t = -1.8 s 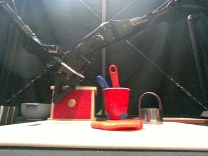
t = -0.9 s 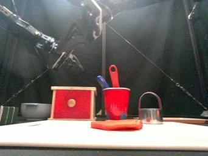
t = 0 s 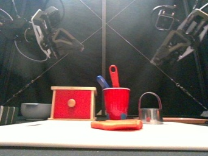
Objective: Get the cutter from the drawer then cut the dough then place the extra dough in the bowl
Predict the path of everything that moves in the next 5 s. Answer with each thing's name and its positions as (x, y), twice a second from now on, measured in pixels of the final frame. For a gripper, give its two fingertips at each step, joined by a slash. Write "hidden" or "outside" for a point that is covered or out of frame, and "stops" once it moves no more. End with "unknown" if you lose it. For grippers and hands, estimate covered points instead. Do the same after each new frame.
round metal cutter with handle: (151, 110) (151, 110) (151, 110) (151, 110) (151, 110) (149, 110) (146, 110) (145, 109) (146, 109) (146, 109) (144, 108)
robot's left gripper: (79, 49)/(77, 42) (90, 64)/(89, 55) (93, 65)/(93, 55) (92, 66)/(92, 57) (91, 68)/(91, 59) (91, 68)/(91, 59) (90, 68)/(90, 59) (89, 70)/(89, 61) (89, 70)/(89, 61) stops
robot's right gripper: (157, 52)/(152, 63) (174, 72)/(166, 84) (168, 82)/(162, 91) (162, 89)/(155, 97) (160, 91)/(156, 97) (154, 86)/(149, 92) (143, 77)/(139, 84) (145, 79)/(140, 86) (143, 69)/(137, 79) (148, 80)/(141, 88) (145, 86)/(142, 90)

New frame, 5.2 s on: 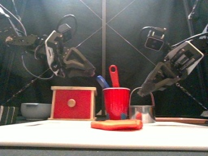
round metal cutter with handle: (142, 107) (126, 89) (122, 91) (118, 94) (117, 99) (118, 101) stops
robot's left gripper: (88, 71)/(88, 62) (88, 71)/(88, 63) (88, 71)/(88, 63) (87, 72)/(87, 63) (87, 72)/(87, 64) (87, 72)/(87, 64) (87, 72)/(86, 63) (85, 68)/(83, 59) (82, 70)/(76, 57) (84, 78)/(77, 66) (90, 76)/(85, 63)
robot's right gripper: (141, 82)/(138, 86) (132, 60)/(128, 67) (129, 59)/(125, 67) (125, 68)/(122, 75) (123, 70)/(121, 77) (125, 67)/(120, 80) (128, 65)/(121, 80) (134, 61)/(125, 76) (143, 51)/(134, 67) (141, 62)/(135, 76) (141, 61)/(133, 77)

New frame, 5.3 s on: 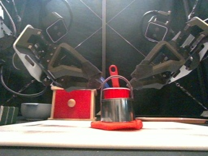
round metal cutter with handle: (118, 101) (118, 101) (118, 101) (118, 101) (117, 101) (117, 102) (117, 102) (117, 103) (117, 104) stops
robot's left gripper: (92, 77)/(89, 65) (96, 82)/(93, 71) (96, 85)/(94, 75) (96, 87)/(95, 77) (96, 89)/(94, 80) (95, 90)/(94, 83) (96, 91)/(94, 84) (96, 93)/(95, 87) (94, 98)/(93, 93) stops
robot's right gripper: (140, 65)/(133, 80) (137, 67)/(131, 82) (136, 69)/(129, 84) (136, 73)/(130, 86) (137, 77)/(132, 88) (137, 78)/(132, 89) (137, 82)/(133, 92) (138, 86)/(134, 94) (137, 88)/(134, 96) (140, 91)/(136, 99) (142, 94)/(138, 101)

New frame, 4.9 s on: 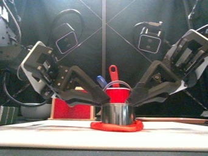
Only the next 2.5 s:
robot's left gripper: (95, 99)/(93, 93) (94, 102)/(94, 97) (95, 103)/(95, 97) (97, 99)/(97, 91) (98, 91)/(97, 83) (96, 85)/(95, 77)
robot's right gripper: (142, 93)/(138, 101) (141, 96)/(138, 103) (142, 97)/(138, 104) (142, 91)/(137, 103) (140, 89)/(134, 101) (134, 84)/(129, 96)

